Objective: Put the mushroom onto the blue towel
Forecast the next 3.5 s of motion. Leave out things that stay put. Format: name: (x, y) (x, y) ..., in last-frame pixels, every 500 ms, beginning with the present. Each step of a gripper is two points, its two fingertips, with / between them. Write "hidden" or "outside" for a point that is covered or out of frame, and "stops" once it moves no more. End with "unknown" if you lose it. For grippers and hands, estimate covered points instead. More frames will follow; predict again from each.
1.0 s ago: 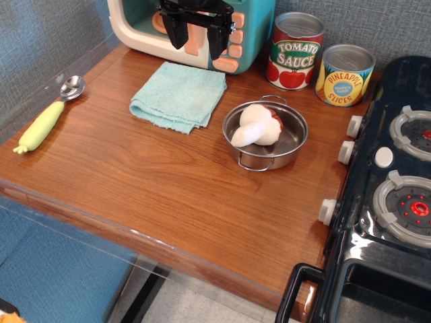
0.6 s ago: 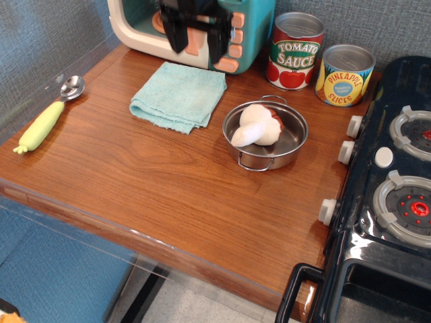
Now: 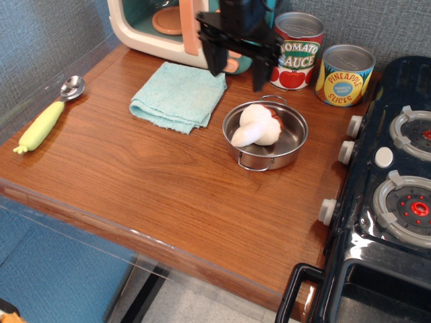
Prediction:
white and brown plush mushroom: (258, 127) (258, 127) (258, 128) (252, 87) (222, 45) (189, 54) (187, 72) (191, 83)
black robot gripper: (216, 75)/(258, 91) (238, 104)/(279, 119) (246, 124)/(278, 136) (245, 80)/(271, 90) (216, 37)/(238, 45) (181, 43)/(205, 51) (169, 49)/(206, 57) (164, 48)/(206, 58)

